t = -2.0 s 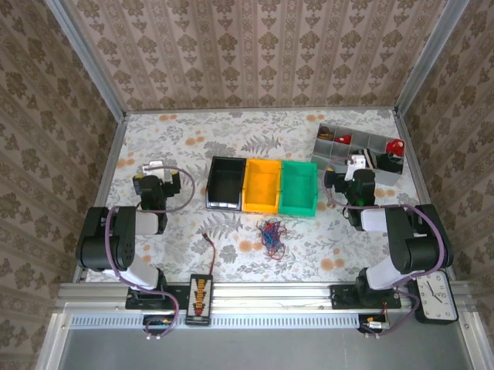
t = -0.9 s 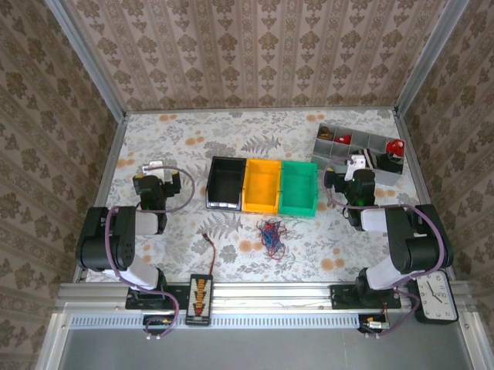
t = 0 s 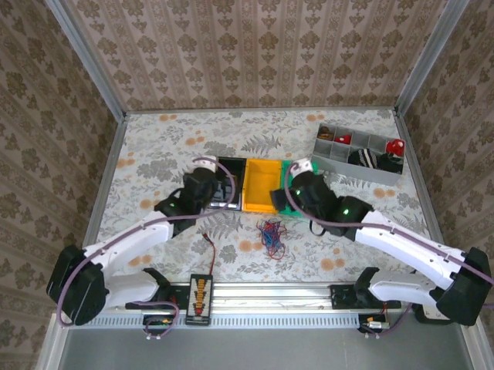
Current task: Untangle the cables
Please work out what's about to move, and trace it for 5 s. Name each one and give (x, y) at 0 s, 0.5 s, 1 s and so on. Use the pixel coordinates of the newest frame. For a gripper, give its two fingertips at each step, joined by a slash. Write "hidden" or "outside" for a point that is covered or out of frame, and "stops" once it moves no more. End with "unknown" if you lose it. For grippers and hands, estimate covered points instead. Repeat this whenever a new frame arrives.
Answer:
red cable: (272, 237) (272, 237) (272, 237) (272, 237) (274, 232) (278, 229) (279, 227) (262, 225) (247, 224) stops
blue cable: (272, 237) (272, 237) (272, 237) (272, 237) (273, 232) (278, 227) (278, 224) (262, 223) (247, 224) stops
blue cable: (271, 238) (271, 238) (271, 238) (271, 238) (272, 233) (277, 228) (277, 225) (259, 224) (243, 225) stops
black cable: (272, 234) (272, 234) (272, 234) (272, 234) (273, 230) (277, 226) (277, 224) (260, 223) (245, 223) stops
robot's left gripper: (199, 173)/(227, 176) (205, 200)/(232, 199) (216, 208)/(242, 214) (220, 212)/(246, 221) (238, 220)/(259, 235) (267, 223)/(277, 235) (266, 230)/(266, 230) (248, 219)/(248, 219) (220, 233)/(221, 233) (224, 235)/(224, 235) (224, 235)/(224, 235)
robot's right gripper: (278, 188)/(307, 179) (278, 224)/(287, 221) (276, 223)/(284, 220) (276, 221)/(276, 221) (280, 210)/(281, 210) (284, 211)/(285, 211) (295, 200)/(295, 200) (309, 194)/(310, 195) (341, 186)/(342, 186) (272, 214)/(282, 215) (264, 219)/(274, 220)

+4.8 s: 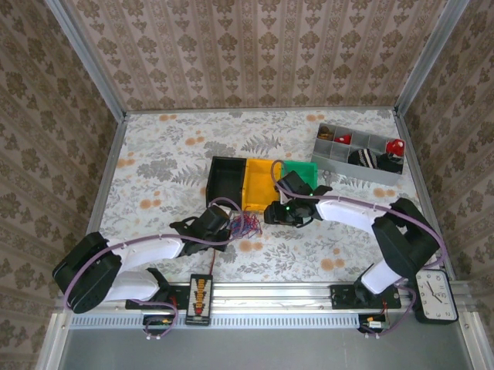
black bin: (226, 183) (218, 179) stops
yellow bin: (262, 186) (254, 181) (250, 180) stops
green bin: (298, 188) (290, 183) stops
red cable: (244, 224) (244, 224) (244, 224) (245, 224) (254, 224) (262, 225) (262, 224) (243, 221) (228, 219) (235, 221) (238, 222)
blue cable: (243, 224) (243, 224) (243, 224) (245, 224) (255, 224) (265, 224) (268, 223) (263, 218) (265, 214) (286, 212) (283, 213)
blue cable: (240, 225) (240, 225) (240, 225) (242, 225) (251, 225) (260, 224) (260, 224) (242, 221) (231, 219) (241, 221) (242, 222)
black cable: (242, 223) (242, 223) (242, 223) (244, 223) (252, 223) (261, 223) (261, 222) (242, 219) (228, 217) (236, 219) (238, 220)
robot's left gripper: (224, 235)/(224, 235) (225, 236)/(225, 236) (225, 236)/(225, 236) (224, 236)/(225, 236) (231, 228)/(232, 228) (250, 223)/(263, 234) (265, 230)/(269, 235) (251, 224)/(251, 224) (220, 216)/(221, 216) (200, 220)/(201, 220) (226, 211)/(246, 218)
robot's right gripper: (267, 219)/(277, 220) (257, 215)/(267, 215) (265, 218)/(274, 218) (277, 219)/(277, 219) (293, 218)/(293, 218) (291, 220)/(292, 220) (293, 218)/(293, 218) (322, 202)/(323, 202) (362, 203)/(363, 203) (388, 194)/(388, 195) (360, 193)/(361, 193)

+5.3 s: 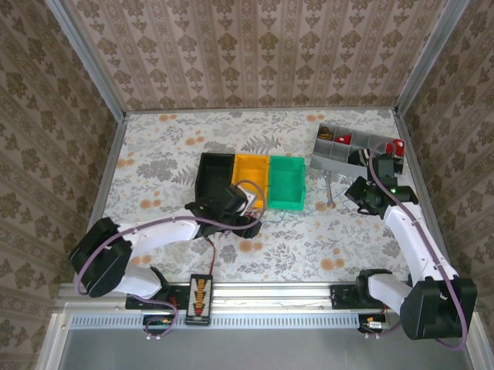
red cable: (240, 221) (234, 221) (197, 218) (177, 238) (204, 223) (217, 224) stops
blue cable: (282, 213) (279, 210) (278, 199) (327, 214) (349, 200) (333, 120) (314, 147) (295, 174) (299, 123) (310, 106) (298, 96)
blue cable: (242, 221) (234, 220) (198, 218) (173, 232) (206, 221) (221, 221) stops
black cable: (239, 220) (232, 220) (194, 218) (171, 232) (203, 220) (219, 219) stops
robot's left gripper: (239, 215)/(256, 225) (244, 218)/(245, 218) (185, 213)/(186, 213) (157, 235)/(157, 235) (208, 214)/(208, 214) (219, 215)/(220, 215) (222, 211)/(222, 211) stops
robot's right gripper: (355, 194)/(355, 195) (356, 192)/(356, 192) (388, 188)/(388, 188) (403, 191)/(404, 191) (374, 142)/(374, 142) (360, 64)/(360, 64) (333, 55)/(334, 55) (318, 115)/(319, 116) (325, 77)/(325, 77) (326, 50)/(326, 50) (321, 53)/(321, 53)

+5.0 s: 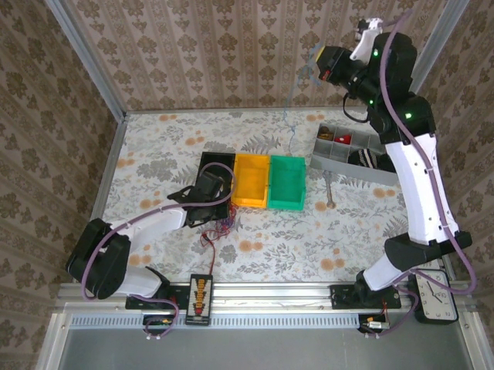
red cable: (220, 223) (220, 223) (221, 223) (221, 223) (222, 223) (222, 223) (222, 223) (222, 223) (226, 222) (233, 223) (240, 224)
blue cable: (298, 96) (296, 126) (295, 155) (294, 173) (291, 178) stops
blue cable: (224, 221) (224, 221) (225, 221) (226, 221) (226, 221) (226, 221) (226, 221) (226, 221) (229, 221) (235, 221) (242, 221)
black cable: (222, 219) (222, 219) (223, 219) (224, 219) (224, 219) (224, 219) (224, 219) (224, 219) (227, 219) (232, 219) (238, 219)
robot's left gripper: (225, 210)/(225, 210) (225, 210)/(225, 210) (226, 210)/(226, 210) (228, 209)/(228, 209) (229, 210)/(229, 210) (229, 210)/(229, 210) (228, 211)/(229, 211) (228, 210)/(229, 210) (232, 211)/(233, 211) (215, 209)/(233, 208) (218, 213)/(235, 213)
robot's right gripper: (321, 52)/(321, 53) (317, 115)/(318, 115) (319, 154)/(320, 154) (337, 167)/(338, 168) (322, 181)/(323, 182) (297, 177)/(298, 177) (289, 180)/(289, 180) (285, 178)/(291, 178) (283, 172)/(294, 172) (264, 202)/(275, 200) (267, 206)/(274, 205)

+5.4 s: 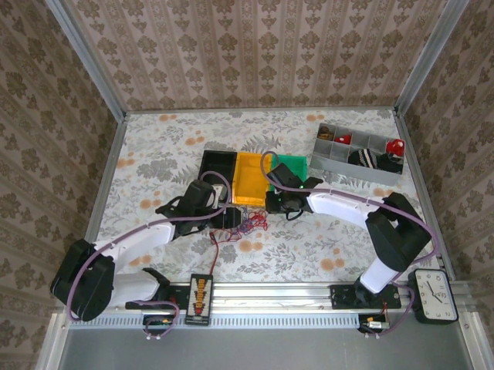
blue cable: (246, 221) (246, 221) (246, 221) (254, 218) (269, 212) (285, 207) (326, 194) (330, 168) (307, 159) (294, 171) (287, 180)
robot's left gripper: (222, 217)/(239, 217) (223, 217)/(239, 218) (224, 215)/(241, 216) (229, 213)/(245, 215) (240, 216)/(256, 221) (244, 220)/(253, 224) (243, 220)/(247, 222) (243, 222)/(244, 222) stops
robot's right gripper: (269, 206)/(273, 206) (267, 211)/(272, 211) (265, 210)/(270, 210) (271, 210)/(272, 210) (271, 207)/(271, 208) (311, 188)/(311, 189) (368, 178)/(369, 179) (359, 145)/(359, 145) (315, 145)/(316, 145) (303, 162)/(303, 162) (297, 176)/(297, 176)

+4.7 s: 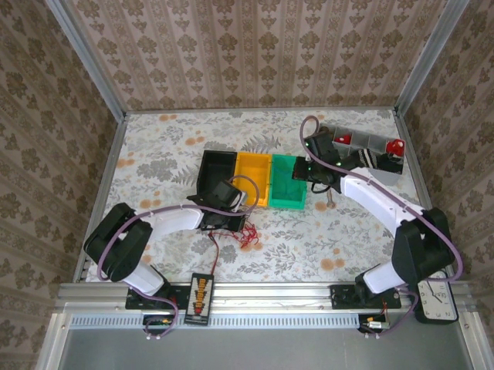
red cable: (242, 233) (243, 233) (244, 233) (244, 232) (244, 230) (243, 228) (247, 224) (252, 219) (256, 220) (265, 218) (276, 210)
black cable: (237, 221) (237, 221) (237, 221) (237, 221) (238, 220) (238, 219) (242, 215) (247, 211) (249, 213) stops
robot's left gripper: (240, 223)/(241, 223) (240, 222)/(241, 223) (239, 223)/(240, 223) (239, 222)/(240, 222) (227, 212)/(242, 215) (217, 209)/(231, 210) (223, 218)/(237, 219) (235, 206)/(249, 211) (247, 211)/(258, 217) (254, 220)/(255, 220) (251, 222)/(251, 222)
robot's right gripper: (297, 169)/(298, 169) (296, 176)/(296, 176) (287, 173)/(296, 174) (295, 160)/(310, 161) (268, 208)/(280, 204) (256, 227)/(266, 223) (260, 219)/(260, 219) (269, 206)/(270, 206) (271, 207)/(271, 207) (281, 203)/(281, 203) (336, 180)/(336, 181)

